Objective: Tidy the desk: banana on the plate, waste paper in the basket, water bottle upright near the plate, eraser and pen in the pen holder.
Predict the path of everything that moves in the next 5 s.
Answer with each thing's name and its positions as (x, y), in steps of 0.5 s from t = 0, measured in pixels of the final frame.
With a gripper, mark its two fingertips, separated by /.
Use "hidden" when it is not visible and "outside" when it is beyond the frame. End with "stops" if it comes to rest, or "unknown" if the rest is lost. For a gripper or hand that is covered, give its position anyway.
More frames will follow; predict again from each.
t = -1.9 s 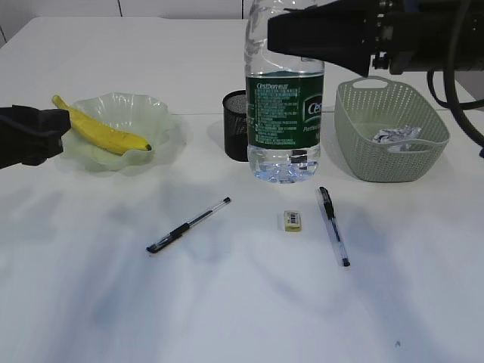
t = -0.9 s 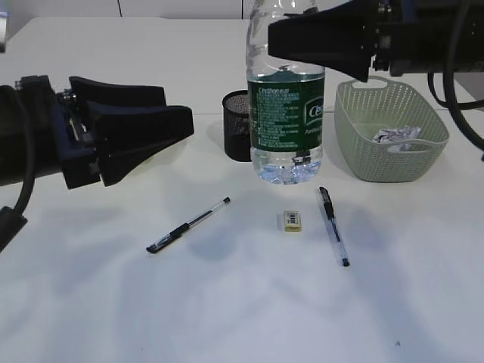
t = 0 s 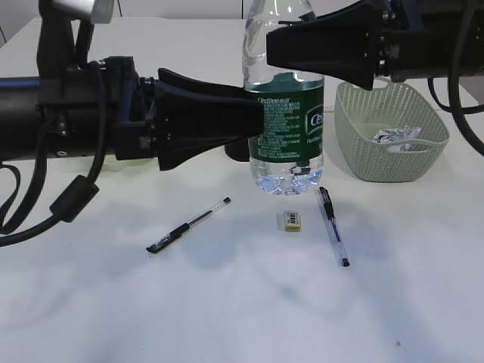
clear water bottle with green label: (284, 85) (284, 85) (284, 85) (284, 85) (283, 88) (282, 92) (261, 83) (234, 78) (192, 67) (175, 63) (158, 59)
robot's left gripper: (251, 109)/(264, 124) (277, 96)/(291, 105) (308, 106)/(324, 115) (311, 110)/(324, 117) (312, 110)/(323, 116) (308, 121)/(320, 128) (282, 110)/(293, 116) (264, 106)/(274, 111) (196, 87)/(204, 94) (163, 85)/(175, 98) (160, 79)/(173, 90)
robot's right gripper: (273, 42)/(281, 35) (273, 42)/(281, 35) (273, 43)/(281, 35) (273, 43)/(281, 35) (273, 42)/(281, 35) (271, 41)/(286, 32) (297, 101)/(316, 81) (378, 122)/(417, 111) (445, 139)/outside stops

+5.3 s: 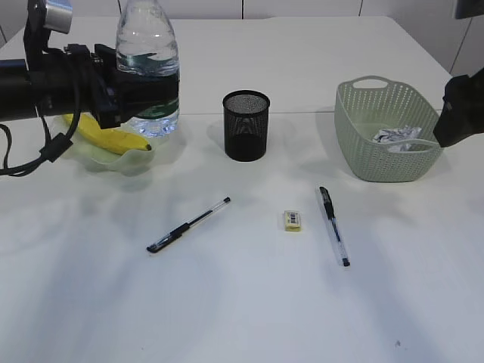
clear water bottle with green label: (147, 56) (154, 90) (158, 123) (159, 144) (158, 151) (159, 152) (160, 154) (149, 153) stops
robot's left gripper: (169, 74)/(180, 89) (172, 101)/(183, 115) (173, 132)/(185, 145) (172, 150)/(184, 161) (170, 158)/(182, 168) (170, 159)/(183, 170) (169, 160)/(183, 174) (160, 155)/(177, 171) (159, 141)/(177, 159) (155, 114)/(175, 132) (142, 70)/(164, 88)

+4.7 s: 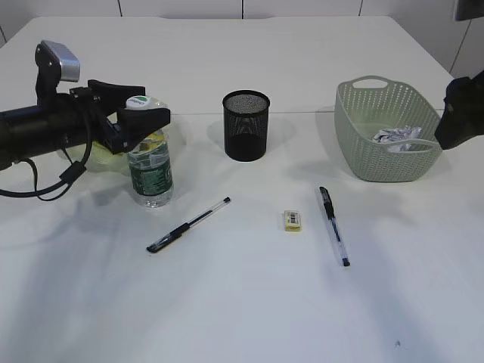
robot's left gripper: (152, 97)/(172, 117) (122, 49)/(148, 64) (63, 24)/(98, 34) outside (19, 51)/(56, 54) outside/(34, 96) stops
robot's right gripper: (446, 140)/outside (446, 140)/outside (446, 140)/outside (427, 143)/(475, 134) (407, 147)/(455, 145) (389, 153)/(436, 148) (336, 134)/(383, 130) (302, 146)/(340, 145) (275, 187)/(311, 187) (279, 207)/(313, 207) (278, 214)/(312, 214)

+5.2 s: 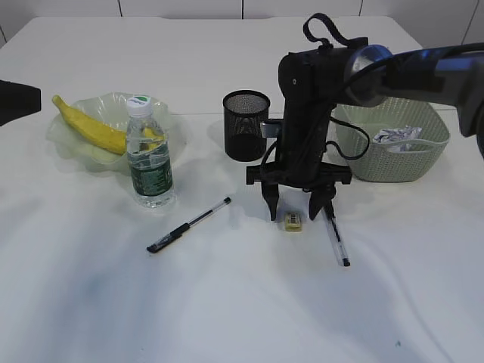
small yellow eraser: (293, 221) (293, 221) (293, 221) (293, 221) (293, 221) (293, 221) (293, 221) (292, 218) (286, 195) (272, 141) (257, 92)
robot's right gripper: (275, 215)/(308, 214) (273, 215)/(306, 215) (275, 215)/(305, 215) (276, 215)/(304, 215) (276, 215)/(304, 215) (280, 221)/(302, 221) (284, 221)/(299, 221) (283, 222)/(298, 221) (279, 204)/(293, 203) (261, 131)/(275, 131) (250, 89)/(264, 90)

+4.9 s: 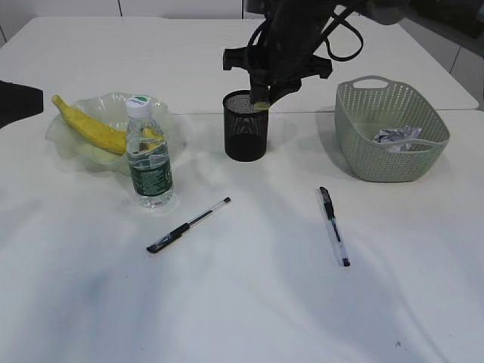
small yellow eraser: (262, 101) (250, 64) (249, 86) (249, 100) (249, 142) stops
robot's right gripper: (254, 98)/(268, 99) (242, 60)/(256, 61) (243, 81)/(256, 81) (241, 85)/(256, 86) (242, 90)/(260, 91) (250, 73)/(269, 73) (261, 74)/(280, 73) (276, 74)/(296, 72) (309, 165)/(329, 159) (342, 196)/(363, 192) (332, 204)/(352, 202)

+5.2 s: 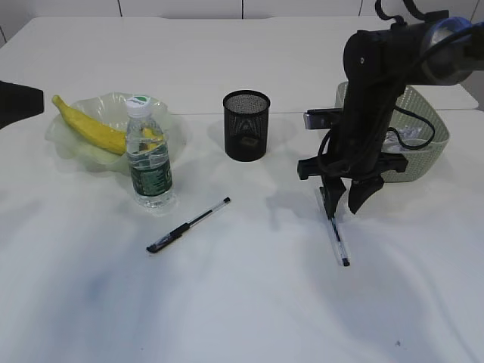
clear pen with black cap: (334, 226) (334, 226) (334, 226) (334, 226) (334, 228) (338, 200) (327, 168) (307, 106) (281, 51) (267, 43) (263, 57)
robot's right gripper: (329, 209)/(349, 207) (324, 211)/(343, 210) (322, 219)/(341, 218) (324, 221)/(338, 220) (328, 222)/(331, 222) (329, 181)/(333, 180) (324, 169)/(327, 168) (305, 108)/(308, 107) (278, 45)/(281, 45) (265, 31)/(268, 31) (261, 55)/(264, 55)

